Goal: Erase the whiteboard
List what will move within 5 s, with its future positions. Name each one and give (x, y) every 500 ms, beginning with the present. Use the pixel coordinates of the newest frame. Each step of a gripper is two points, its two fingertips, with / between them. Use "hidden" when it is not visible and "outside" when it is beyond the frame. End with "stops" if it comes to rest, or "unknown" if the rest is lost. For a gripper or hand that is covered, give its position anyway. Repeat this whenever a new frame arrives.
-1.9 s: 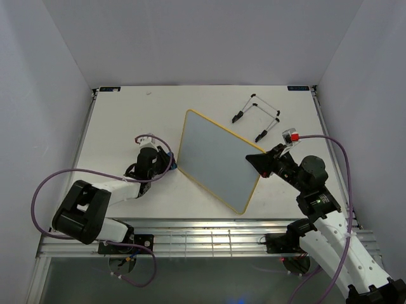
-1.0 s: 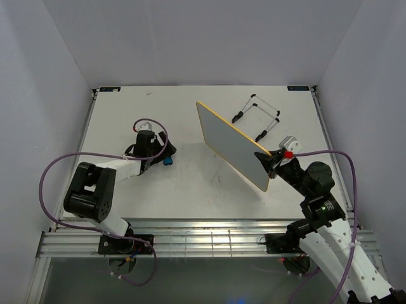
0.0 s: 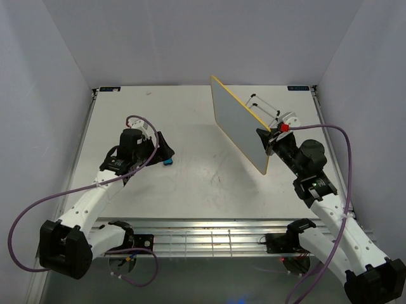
yellow-framed whiteboard: (240, 126) (251, 97) (261, 96) (260, 98) (259, 99) (262, 98) (261, 101) (260, 101) (263, 101) stops
robot's left gripper: (156, 157)/(173, 152) (150, 163)/(169, 161) (150, 164)/(169, 162) (150, 164)/(169, 162) (151, 165)/(169, 164) stops
robot's right gripper: (258, 127)/(259, 127) (271, 98)/(271, 98) (290, 94)/(291, 94) (286, 94)/(286, 94) (288, 93)/(288, 93) (290, 92)/(291, 92) (290, 95)/(290, 95) (289, 96)/(289, 96) (291, 98)/(294, 96) (293, 101)/(302, 97) (293, 104)/(299, 102)

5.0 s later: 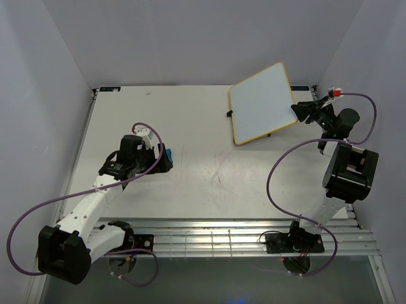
yellow-framed whiteboard: (262, 105) (262, 105) (262, 105) (262, 105) (260, 105) (262, 107) (264, 108) (269, 108) (267, 107) (270, 100) (266, 102)
robot's right gripper: (293, 104)/(299, 102) (295, 103)/(301, 101) (302, 79)/(312, 82) (287, 104)/(292, 107) (286, 105)/(287, 106) (287, 103)/(287, 104) (290, 101)/(291, 101) (295, 95)/(295, 95) (294, 93)/(294, 93) (296, 86)/(296, 86) (289, 90)/(289, 90)

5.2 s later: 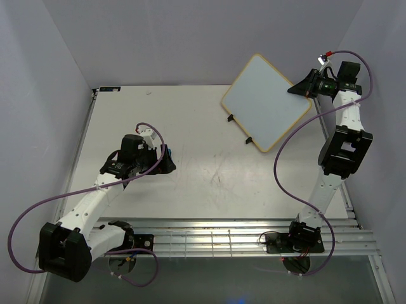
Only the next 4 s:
robot's left gripper: (158, 167)/(175, 167) (158, 167)/(176, 167) (158, 168)/(176, 168) (159, 168)/(176, 168) (156, 167)/(174, 167) (134, 154)/(155, 150) (103, 133)/(128, 128) (92, 149)/(119, 145) (99, 150)/(125, 148)
robot's right gripper: (289, 90)/(289, 90) (288, 91)/(291, 92) (287, 94)/(297, 97) (294, 97)/(308, 102) (308, 86)/(325, 91) (278, 100)/(301, 99) (285, 145)/(309, 142) (294, 161)/(321, 158) (296, 163)/(322, 160)

